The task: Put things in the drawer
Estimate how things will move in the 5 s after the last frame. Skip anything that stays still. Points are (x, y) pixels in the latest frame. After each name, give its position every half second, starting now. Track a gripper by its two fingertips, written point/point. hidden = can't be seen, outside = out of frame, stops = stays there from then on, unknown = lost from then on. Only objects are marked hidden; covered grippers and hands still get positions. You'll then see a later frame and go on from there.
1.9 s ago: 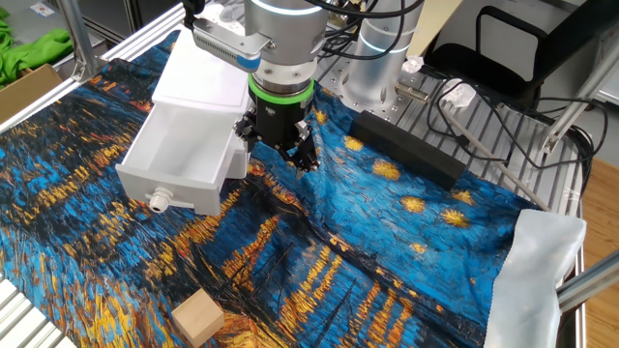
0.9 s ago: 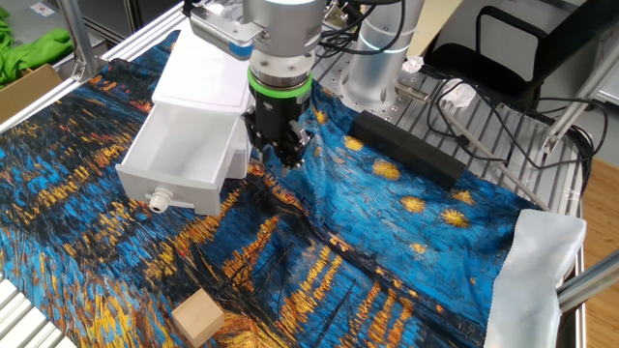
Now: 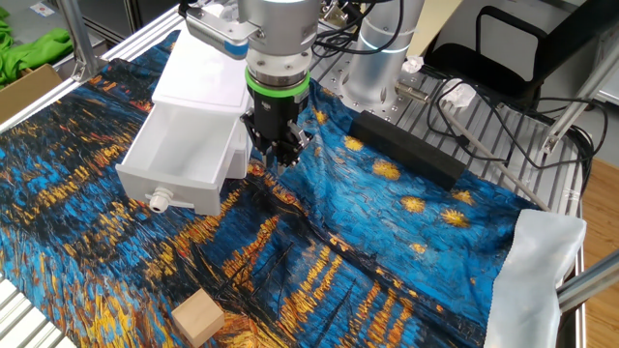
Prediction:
gripper: (279, 169)/(271, 164) (279, 169)/(271, 164) (279, 169)/(271, 164) (275, 166)/(275, 166) (275, 167)/(275, 167) (276, 167)/(276, 167) (283, 179)/(283, 179) (275, 204)/(275, 204) (272, 228)/(272, 228) (262, 243)/(262, 243) (262, 241)/(262, 241)

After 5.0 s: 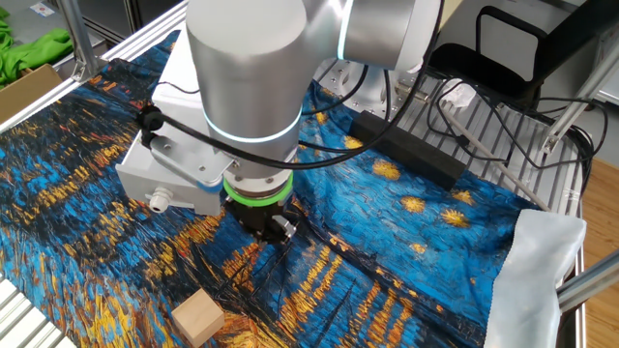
gripper: (262, 241)/(262, 241) (262, 241)/(262, 241) (262, 239)/(262, 239) (261, 243)/(261, 243) (262, 241)/(262, 241) (262, 240)/(262, 240) (258, 245)/(258, 245) (249, 257)/(249, 257) (243, 273)/(243, 273) (231, 290)/(229, 288) (228, 304)/(212, 290)

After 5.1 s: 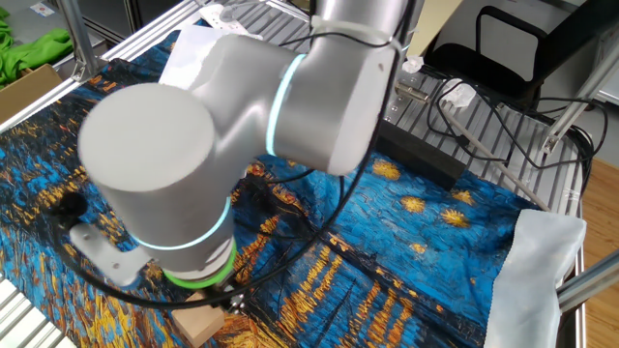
wooden block: (197, 317) (197, 317) (197, 317) (197, 317) (197, 317) (197, 317) (197, 317) (197, 318) (195, 313) (202, 295) (203, 280)
gripper: (227, 305)/(211, 290) (218, 314)/(201, 298) (217, 324)/(194, 299) (213, 330)/(186, 298) (214, 330)/(185, 295) (212, 333)/(183, 299) (210, 332)/(185, 304) (208, 329)/(187, 307) (208, 322)/(184, 302) (216, 305)/(189, 288) (218, 282)/(189, 267)

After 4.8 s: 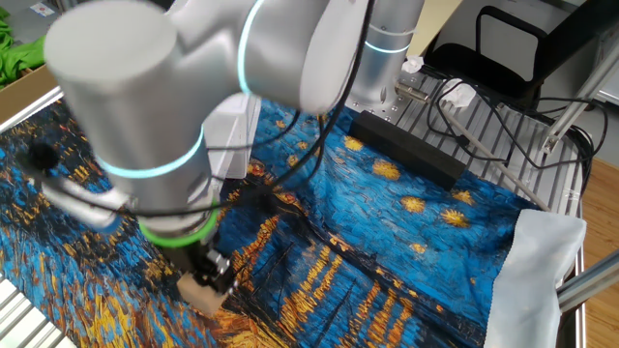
wooden block: (204, 288) (201, 267) (200, 255) (198, 244) (196, 234) (196, 234) (196, 234) (196, 234) (196, 233) (196, 231) (192, 220)
gripper: (219, 292)/(191, 276) (217, 274)/(186, 260) (216, 252)/(183, 240) (214, 237)/(180, 227) (213, 233)/(178, 224) (213, 234)/(179, 223) (213, 234)/(180, 221) (212, 236)/(180, 221) (213, 234)/(180, 220) (213, 234)/(178, 223) (210, 222)/(175, 211)

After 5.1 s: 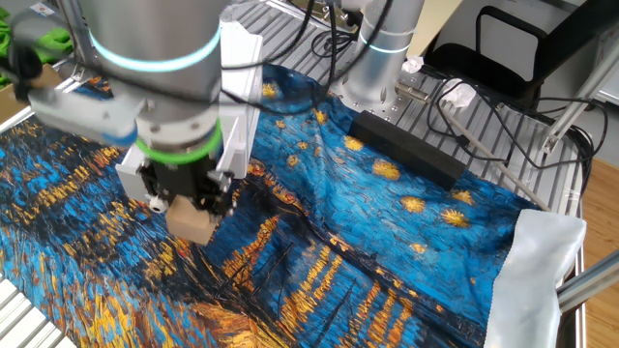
wooden block: (192, 217) (190, 196) (186, 166) (177, 154) (174, 145) (175, 144) (176, 146) (177, 149) (178, 153) (178, 158) (177, 162)
gripper: (209, 217)/(173, 206) (207, 196)/(171, 185) (202, 169)/(167, 158) (191, 153)/(157, 143) (187, 144)/(154, 135) (187, 143)/(155, 134) (187, 145)/(156, 136) (190, 147)/(159, 138) (192, 152)/(162, 144) (192, 159)/(162, 150) (190, 163)/(160, 154)

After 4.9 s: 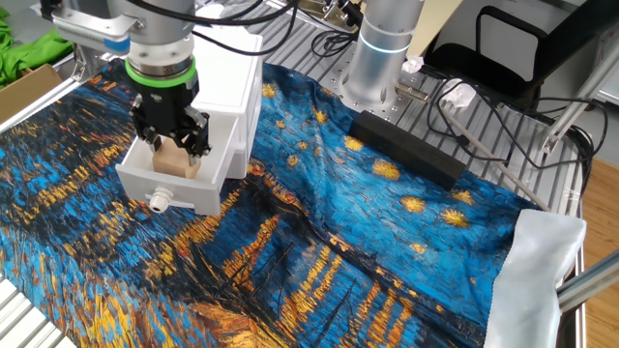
gripper: (190, 163)/(160, 154) (190, 166)/(161, 157) (190, 168)/(161, 159) (191, 169)/(160, 157) (191, 164)/(160, 154) (186, 159)/(166, 152) (182, 159)/(161, 152) (177, 166)/(155, 159) (179, 185)/(146, 173) (175, 196)/(142, 184) (169, 203)/(135, 191)

